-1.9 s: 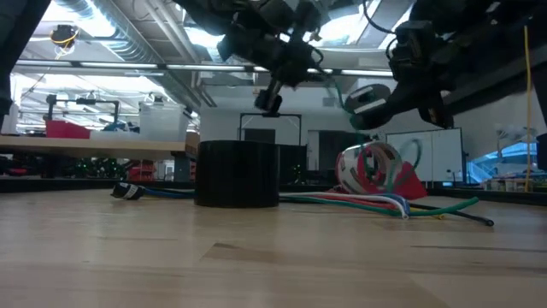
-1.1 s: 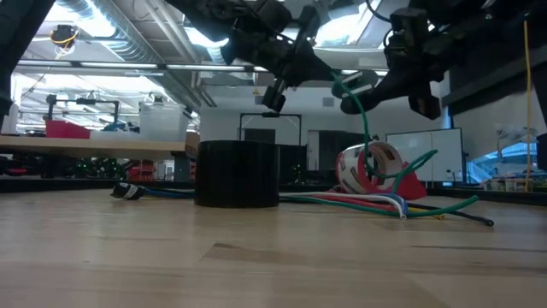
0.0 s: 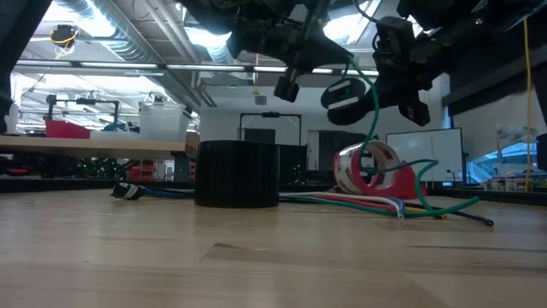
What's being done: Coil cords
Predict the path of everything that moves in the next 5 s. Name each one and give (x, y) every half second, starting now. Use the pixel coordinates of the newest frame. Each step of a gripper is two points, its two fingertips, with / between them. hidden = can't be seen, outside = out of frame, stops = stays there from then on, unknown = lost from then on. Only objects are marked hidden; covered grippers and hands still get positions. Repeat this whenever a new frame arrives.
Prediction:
green cord: (366, 168) (366, 169) (354, 171) (342, 173) (339, 167) (337, 160) (332, 159) (323, 166) (315, 168) (310, 150) (283, 160)
black spool with white band: (345, 102) (335, 89) (332, 88) (330, 86) (328, 83) (326, 81) stops
robot's left gripper: (353, 56)/(353, 56) (361, 56)/(361, 54) (369, 50)/(373, 35) (368, 63)/(372, 54) (365, 66)/(365, 65) (363, 49)/(363, 48) (368, 40)/(369, 39) (363, 45)/(370, 29) (334, 78)/(338, 72) (290, 103)/(294, 98) (236, 119)/(240, 118)
robot's right gripper: (358, 110)/(358, 110) (348, 98)/(348, 98) (346, 95)/(346, 95) (343, 90)/(343, 90) (341, 87)/(341, 87) stops

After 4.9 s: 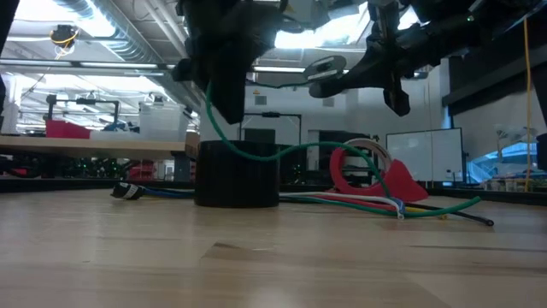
green cord: (286, 153) (271, 186) (265, 202) (266, 204) (268, 203) (269, 203) (271, 202) (273, 198) (277, 187) (281, 176) (284, 170)
black spool with white band: (326, 76) (326, 76) (325, 73) (325, 70) (324, 68) (325, 73) (325, 74) (326, 73) (327, 68) (329, 62) (330, 60)
robot's left gripper: (232, 122)/(236, 121) (232, 99)/(237, 100) (235, 99)/(239, 100) (253, 95)/(257, 96) (252, 112)/(256, 112) (247, 118)/(252, 118) (272, 104)/(277, 102) (274, 103)/(279, 100) (260, 109)/(265, 107) (260, 110)/(274, 103) (267, 110)/(283, 102)
robot's right gripper: (338, 86)/(338, 86) (338, 86)/(339, 86) (338, 83)/(338, 84) (337, 78)/(337, 79) (336, 78)/(337, 78) (337, 82)/(337, 82) (337, 85)/(337, 85) (337, 84)/(337, 84) (338, 77)/(338, 77) (341, 69)/(342, 69) (342, 70)/(342, 71)

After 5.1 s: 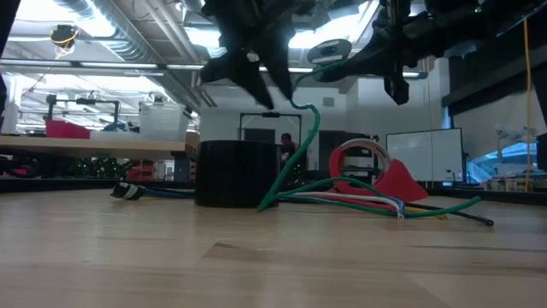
green cord: (285, 169) (286, 170) (287, 173) (279, 194) (270, 202) (276, 195) (281, 191) (293, 189) (295, 188) stops
black spool with white band: (330, 61) (329, 58) (327, 56) (329, 58) (330, 55) (331, 73) (325, 100) (324, 102) (323, 100) (325, 106) (326, 107)
robot's left gripper: (272, 108)/(287, 99) (283, 102)/(298, 92) (285, 118)/(302, 109) (282, 117)/(282, 116) (248, 104)/(248, 104) (272, 97)/(272, 97) (273, 102)/(273, 102) (303, 70)/(303, 70) (272, 103)/(272, 103) (280, 67)/(280, 67) (289, 95)/(289, 95)
robot's right gripper: (342, 70)/(342, 71) (341, 71)/(341, 71) (339, 65)/(339, 65) (340, 67)/(340, 67) (342, 65)/(342, 65) (345, 79)/(345, 80) (339, 110)/(339, 110) (338, 111)/(338, 112) (335, 106)/(335, 107) (339, 113)/(339, 114) (339, 114)/(340, 114)

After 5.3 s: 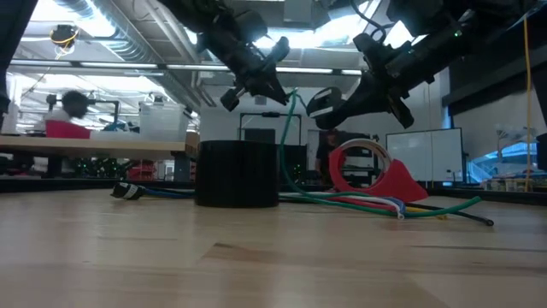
green cord: (297, 189) (302, 188) (304, 187) (304, 185) (301, 191) (297, 198) (294, 200) (291, 201) (289, 201) (287, 201) (290, 198)
black spool with white band: (327, 108) (325, 104) (324, 102) (324, 101) (321, 96) (318, 87) (319, 80) (336, 79) (352, 79) (366, 79) (369, 82)
robot's left gripper: (287, 104)/(287, 104) (313, 93)/(313, 93) (325, 82)/(325, 82) (334, 67)/(334, 67) (335, 71)/(335, 71) (306, 102)/(306, 102) (292, 112)/(293, 111) (294, 114)/(297, 112) (299, 130)/(303, 128) (293, 144)/(299, 141) (275, 150)/(275, 150)
robot's right gripper: (340, 114)/(340, 114) (337, 110)/(337, 111) (337, 110)/(337, 110) (337, 110)/(337, 110) (334, 102)/(334, 102) (328, 92)/(328, 92) (334, 89)/(334, 89) (375, 93)/(375, 94) (379, 88)/(379, 89) stops

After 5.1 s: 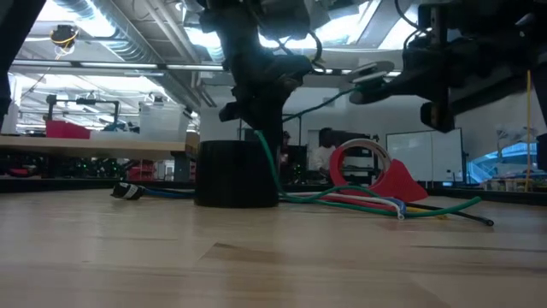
green cord: (291, 197) (295, 193) (299, 190) (301, 188) (301, 189) (301, 189) (301, 189) (301, 189) (302, 190) (303, 191) (311, 185)
black spool with white band: (370, 82) (367, 82) (364, 81) (362, 81) (362, 81) (362, 81) (362, 81) (361, 77) (358, 85) (355, 103) (342, 108)
robot's left gripper: (276, 150)/(276, 150) (277, 120)/(277, 120) (288, 117)/(288, 117) (289, 115)/(294, 110) (279, 118)/(285, 111) (280, 116)/(285, 110) (275, 120)/(281, 115) (279, 126)/(285, 121) (270, 130)/(270, 130) (275, 128)/(276, 128) (279, 118)/(279, 117)
robot's right gripper: (385, 90)/(385, 91) (382, 95)/(382, 95) (376, 93)/(376, 93) (375, 91)/(375, 92) (375, 92)/(375, 92) (375, 92)/(375, 92) (375, 92)/(375, 92) (374, 88)/(374, 89) (375, 87)/(375, 87) (371, 105)/(371, 105) (356, 125)/(356, 126)

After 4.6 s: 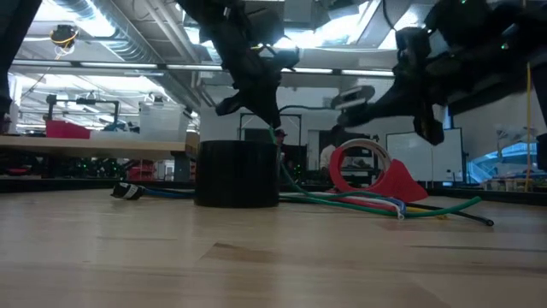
green cord: (303, 191) (313, 184) (327, 175) (331, 172) (332, 170) (338, 169) (339, 169) (327, 172) (321, 175) (327, 171) (332, 168)
black spool with white band: (354, 106) (338, 109) (335, 103) (335, 102) (333, 99) (333, 100) (325, 96) (311, 99) (309, 100) (309, 98) (308, 88)
red tape dispenser: (374, 170) (374, 170) (375, 172) (378, 172) (380, 172) (383, 172) (384, 172) stops
robot's left gripper: (276, 128)/(277, 127) (279, 116)/(279, 116) (289, 108)/(289, 108) (315, 83)/(315, 83) (314, 86)/(314, 86) (317, 82)/(317, 82) (335, 65)/(335, 65) (333, 67)/(333, 67) (336, 73)/(336, 73) (323, 68)/(323, 68) (319, 64)/(319, 64)
robot's right gripper: (368, 114)/(368, 114) (352, 118)/(352, 118) (348, 111)/(348, 111) (350, 116)/(350, 117) (347, 111)/(347, 111) (348, 112)/(348, 112) (334, 105)/(334, 105) (320, 110)/(320, 111) (320, 110)/(320, 110) (320, 107)/(321, 108) (318, 96)/(318, 96)

